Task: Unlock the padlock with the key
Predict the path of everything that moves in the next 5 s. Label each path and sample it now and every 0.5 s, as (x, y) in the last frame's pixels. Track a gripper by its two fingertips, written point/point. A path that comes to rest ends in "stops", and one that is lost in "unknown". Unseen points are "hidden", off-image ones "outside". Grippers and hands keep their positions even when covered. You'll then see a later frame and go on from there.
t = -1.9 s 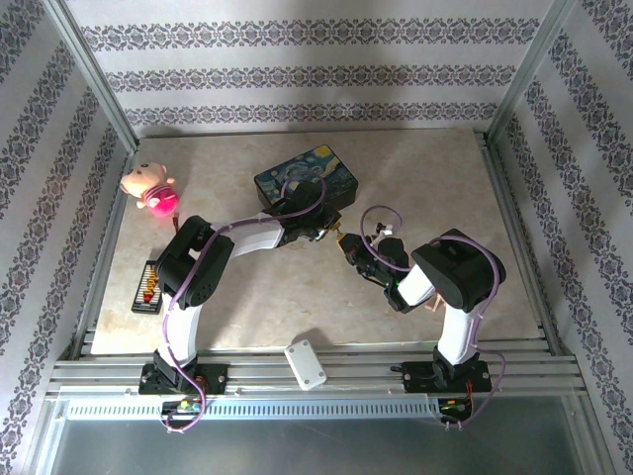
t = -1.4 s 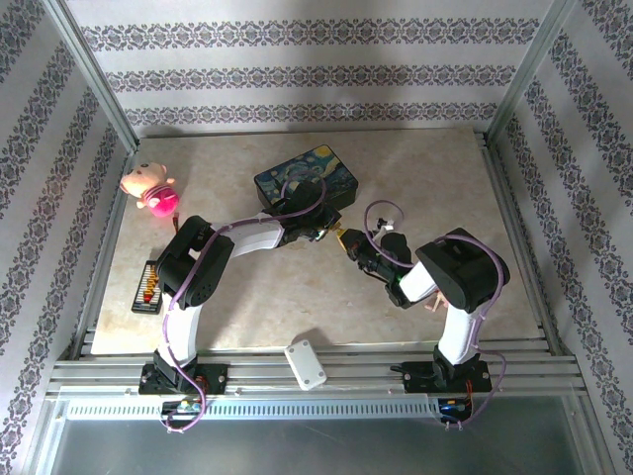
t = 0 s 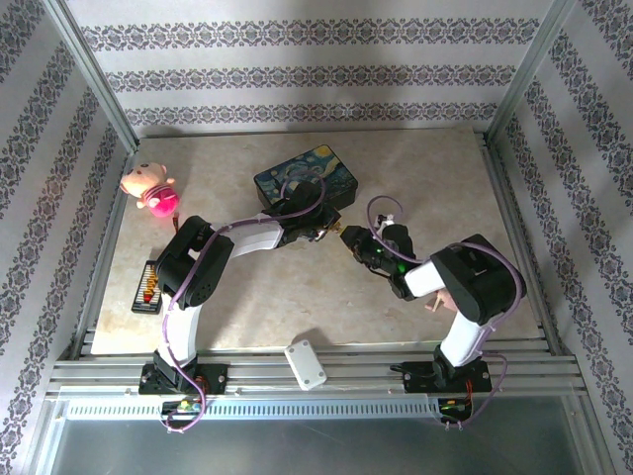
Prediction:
Starry Night patterned box: (306, 189) (306, 189) (306, 189) (304, 188) (300, 186) (296, 184) stops
robot's left gripper: (332, 225)/(337, 220) (332, 225)/(337, 220) (333, 225)/(337, 220) (333, 225)/(337, 220) (327, 221)/(331, 216) (327, 220)/(331, 214) (326, 216)/(330, 210) (331, 239)/(347, 214) (316, 213)/(333, 189) (293, 203)/(317, 184) (275, 202)/(302, 185)
robot's right gripper: (340, 232)/(344, 238) (344, 224)/(350, 227) (339, 233)/(344, 235) (336, 231)/(338, 233) (332, 228)/(332, 228) (331, 224)/(331, 224) (330, 219)/(330, 219) (335, 214)/(335, 214) (338, 217)/(338, 217) (337, 226)/(336, 232) (337, 224)/(337, 229)

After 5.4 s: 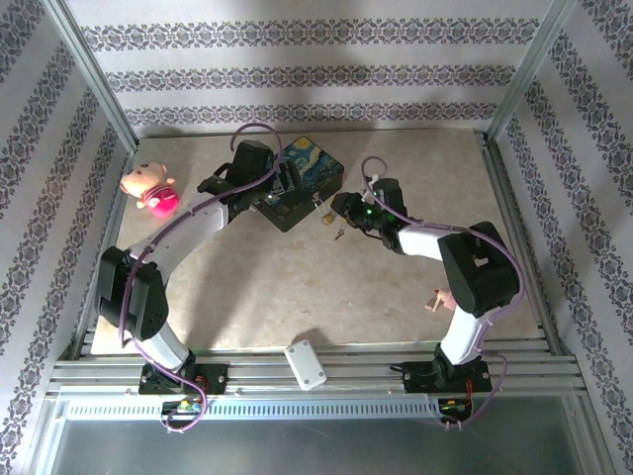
brass padlock: (324, 213) (324, 213) (324, 213) (323, 214) (323, 215) (319, 214) (319, 209) (326, 204) (333, 206) (339, 213) (347, 222)
robot's left gripper: (259, 187)/(291, 175) (251, 196)/(284, 191) (251, 200)/(284, 196) (251, 200)/(284, 196) (252, 200)/(285, 196) (253, 201)/(285, 196) (254, 201)/(286, 196) (254, 201)/(286, 195) (254, 201)/(286, 195) (252, 203)/(285, 197) (250, 197)/(283, 189)
robot's right gripper: (330, 203)/(335, 208) (328, 205)/(338, 206) (322, 207)/(333, 209) (320, 208)/(327, 208) (322, 209)/(322, 209) (321, 209)/(321, 209) (322, 204)/(322, 204) (330, 197)/(330, 197) (342, 195)/(342, 195) (343, 208)/(343, 208) (352, 219)/(352, 219)

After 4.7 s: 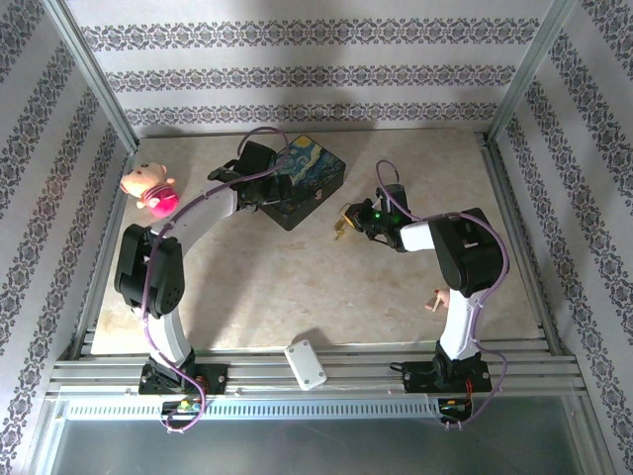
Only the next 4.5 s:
brass padlock: (342, 218) (351, 224) stops
robot's left gripper: (251, 198)/(284, 191) (248, 200)/(281, 192) (238, 197)/(271, 187) (198, 219)/(231, 205) (175, 239)/(208, 223) (173, 227)/(209, 220) (179, 226)/(213, 224) (193, 218)/(226, 221) (195, 218)/(228, 221) (201, 217)/(232, 223)
robot's right gripper: (346, 214)/(346, 214) (356, 224)/(356, 224) (362, 216)/(370, 223) (395, 208)/(418, 218) (417, 217)/(452, 227) (424, 231)/(461, 236) (418, 226)/(453, 228) (409, 223)/(441, 222) (411, 218)/(444, 218) (411, 218)/(444, 218)

